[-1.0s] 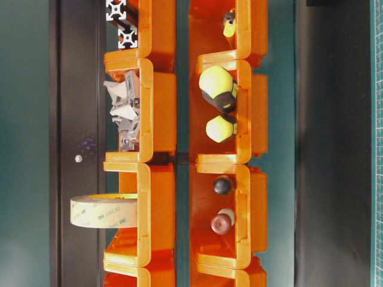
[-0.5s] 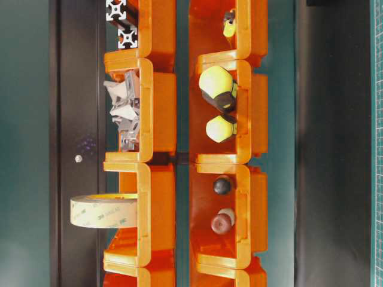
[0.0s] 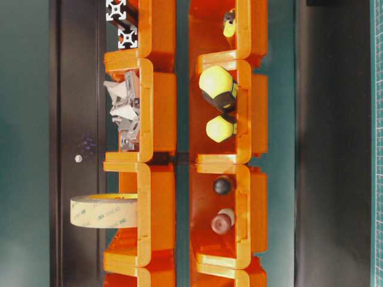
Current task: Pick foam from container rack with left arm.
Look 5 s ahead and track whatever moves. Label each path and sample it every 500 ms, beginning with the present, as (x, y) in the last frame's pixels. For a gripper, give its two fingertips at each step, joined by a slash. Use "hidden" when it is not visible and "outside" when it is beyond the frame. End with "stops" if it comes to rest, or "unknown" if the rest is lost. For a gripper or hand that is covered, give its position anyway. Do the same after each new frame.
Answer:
roll of foam tape: (110, 211) (110, 211) (110, 211) (110, 211) (110, 211) (84, 201) (40, 185) (11, 196) (113, 205) (206, 204) (309, 190)
black gripper: outside outside (8, 232)/(62, 258) (34, 211)/(83, 240) (64, 183)/(107, 221) outside outside outside (186, 212)/(212, 236) (213, 214)/(239, 237) (243, 208)/(265, 233)

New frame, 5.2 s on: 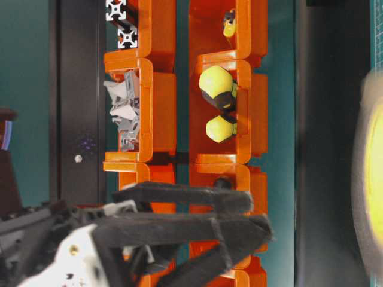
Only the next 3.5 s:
black gripper: (251, 202)/(271, 228) (243, 222)/(258, 254) (195, 242)/(199, 271) (92, 279)/(87, 286) outside outside outside outside

